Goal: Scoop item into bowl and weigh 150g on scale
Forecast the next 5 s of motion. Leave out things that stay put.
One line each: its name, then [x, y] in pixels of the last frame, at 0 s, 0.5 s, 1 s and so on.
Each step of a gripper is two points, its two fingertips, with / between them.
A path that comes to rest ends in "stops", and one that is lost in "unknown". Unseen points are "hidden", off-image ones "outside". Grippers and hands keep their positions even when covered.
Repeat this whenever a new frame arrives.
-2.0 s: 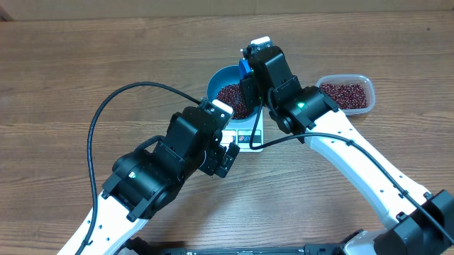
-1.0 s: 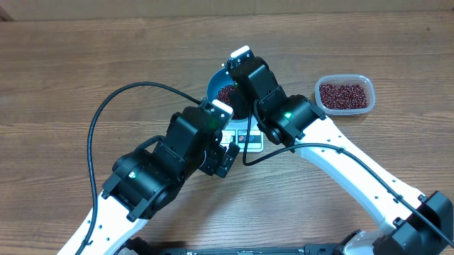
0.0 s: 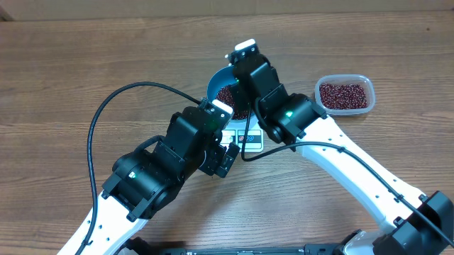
blue measuring scoop: hidden hidden [365, 66] hidden hidden hidden hidden [345, 94] stops
robot's right gripper: [247, 74]/[247, 74] [306, 55]/[306, 55] [359, 67]/[359, 67] [345, 80]/[345, 80] [345, 82]/[346, 82] [341, 86]/[341, 86] [347, 86]/[347, 86] [344, 87]/[344, 87] [341, 87]/[341, 87] [337, 87]/[337, 87] [337, 88]/[337, 88]

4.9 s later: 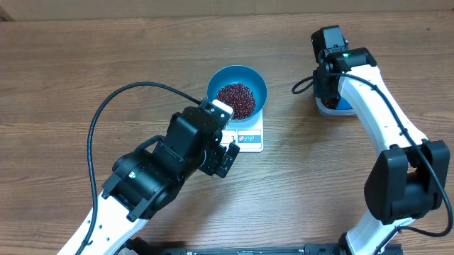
blue measuring scoop: [343, 96] [342, 96] [341, 95] [341, 94] [340, 94] [340, 93] [343, 93] [349, 91] [356, 85] [355, 76] [325, 75]
robot's right gripper: [337, 88]/[337, 88] [332, 89]/[332, 89] [335, 89]/[335, 89] [335, 90]/[335, 90] [337, 89]/[337, 89] [344, 89]/[344, 89] [350, 89]/[350, 89] [361, 88]/[361, 88] [376, 85]/[376, 86] [373, 76]/[373, 76] [347, 75]/[347, 75]

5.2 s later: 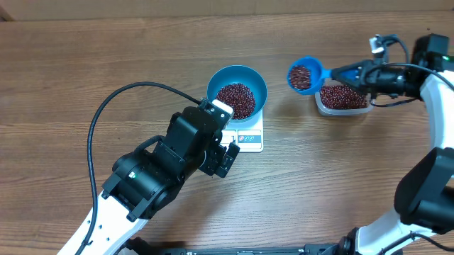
blue measuring scoop: [311, 75] [284, 80] [258, 85] [255, 78] [254, 75] hidden hidden hidden hidden hidden hidden
robot's right gripper: [330, 74]/[330, 74] [295, 73]/[295, 73] [265, 82]/[265, 82] [260, 79]/[260, 79] [258, 78]/[258, 78] [257, 78]/[258, 78] [258, 78]/[258, 78] [260, 77]/[260, 77] [254, 79]/[254, 79] [254, 80]/[254, 80] [248, 84]/[248, 84]

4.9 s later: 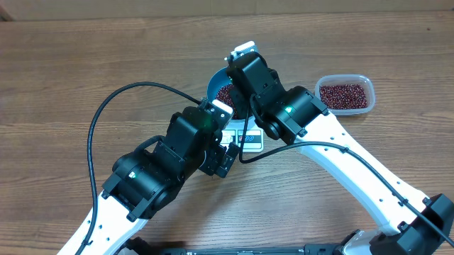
blue measuring scoop: hidden hidden [292, 50] [332, 57] hidden hidden [337, 99] [338, 99] [341, 97] [345, 94] [349, 92]
robot's right gripper: [248, 83]/[248, 83] [246, 83]/[246, 83] [263, 67]/[263, 67] [336, 62]/[336, 62] [351, 73]/[351, 73] [343, 90]/[343, 90] [336, 93]/[336, 93] [327, 92]/[327, 92] [340, 90]/[340, 90] [349, 91]/[349, 91] [358, 88]/[358, 88]

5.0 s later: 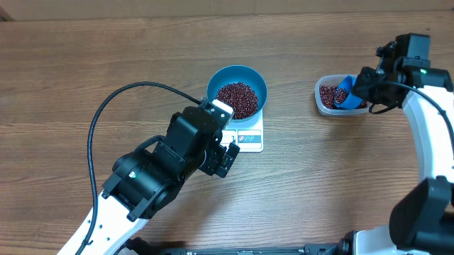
blue measuring scoop: [349, 92] [345, 89] [327, 75] [285, 77] [258, 79] [257, 73] stops
robot's right gripper: [358, 88]/[358, 88] [353, 86]/[353, 86] [340, 74]/[340, 74] [298, 74]/[298, 74] [261, 81]/[261, 81] [263, 77]/[263, 77] stops

